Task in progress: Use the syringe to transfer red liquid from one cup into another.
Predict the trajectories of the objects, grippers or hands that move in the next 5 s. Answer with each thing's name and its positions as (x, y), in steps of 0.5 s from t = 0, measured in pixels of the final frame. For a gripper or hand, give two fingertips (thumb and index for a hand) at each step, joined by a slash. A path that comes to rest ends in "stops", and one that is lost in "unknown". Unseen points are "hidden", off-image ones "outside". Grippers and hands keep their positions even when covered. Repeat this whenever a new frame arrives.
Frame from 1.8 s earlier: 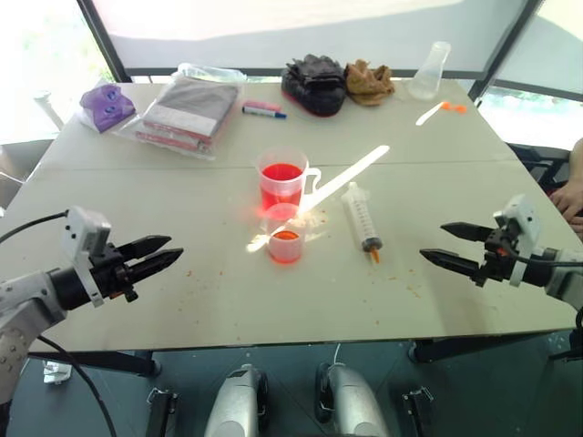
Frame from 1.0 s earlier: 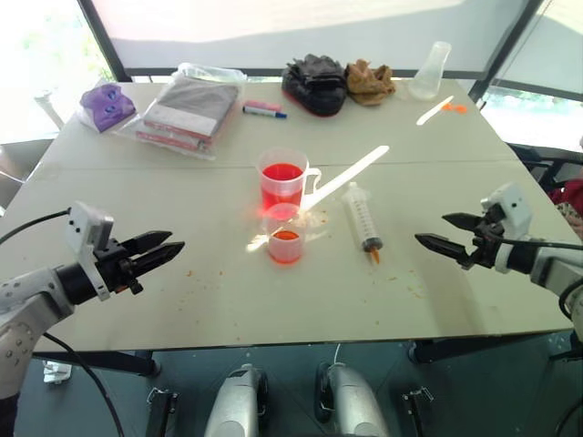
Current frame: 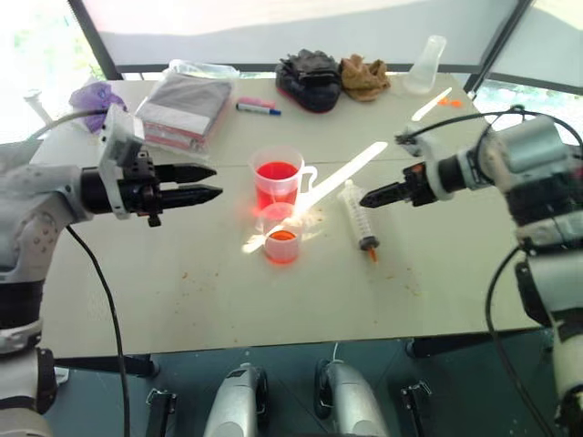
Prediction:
clear syringe with orange tip: (363, 221) (363, 221) (363, 219) (334, 97) (273, 68) (254, 82) (254, 100) (256, 117) (261, 126) (266, 131) (271, 131)
left gripper: (223, 190)/(217, 172) (226, 213)/(217, 196) (223, 218)/(211, 201) (175, 140)/(159, 127) (184, 39)/(167, 25) (222, 34)/(209, 17) (239, 50)/(230, 29) (249, 68)/(244, 53) (256, 79)/(253, 71) (264, 84)/(261, 76) (270, 83)/(267, 75)
right gripper: (360, 203)/(368, 196) (335, 213)/(343, 205) (336, 211)/(343, 204) (312, 83)/(321, 76) (250, 56)/(280, 42) (232, 69)/(265, 55) (231, 88)/(262, 74) (234, 108)/(263, 94) (240, 118)/(268, 106) (246, 121)/(275, 110) (252, 122)/(281, 113)
human hand: outside (561, 213)/(574, 223) (557, 214)/(570, 224) outside (560, 214)/(573, 224) (560, 214)/(573, 224) (560, 214)/(573, 224) (548, 198)/(557, 210) (546, 183)/(553, 201) (562, 188)/(568, 207) (574, 195)/(580, 212)

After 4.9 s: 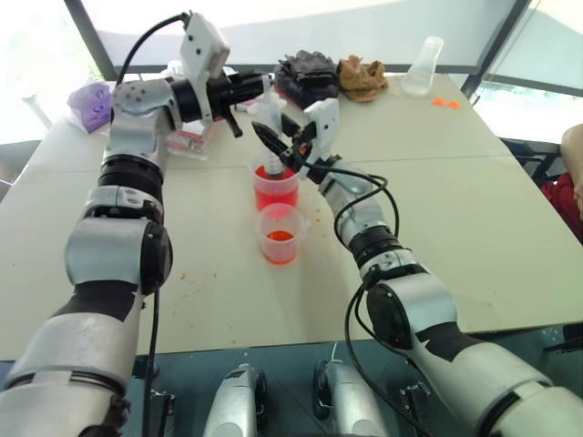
clear syringe with orange tip: (271, 132) (271, 129) (267, 125) (271, 106) (291, 102) (288, 129) (278, 150) (279, 156) (278, 165) (275, 171) (298, 135)
left gripper: (270, 85)/(267, 76) (270, 77)/(268, 68) (263, 72)/(258, 58) (235, 85)/(225, 66) (203, 108)/(189, 93) (226, 93)/(213, 77) (263, 79)/(253, 58) (275, 95)/(271, 75) (274, 107)/(271, 97) (271, 120)/(269, 109) (250, 121)/(245, 106)
right gripper: (251, 122)/(281, 113) (252, 123)/(281, 114) (248, 121)/(277, 112) (252, 100)/(283, 91) (270, 94)/(306, 87) (266, 121)/(304, 113) (256, 144)/(293, 133) (257, 152)/(292, 140) (255, 159)/(290, 146) (251, 163)/(285, 149) (279, 115)/(315, 107)

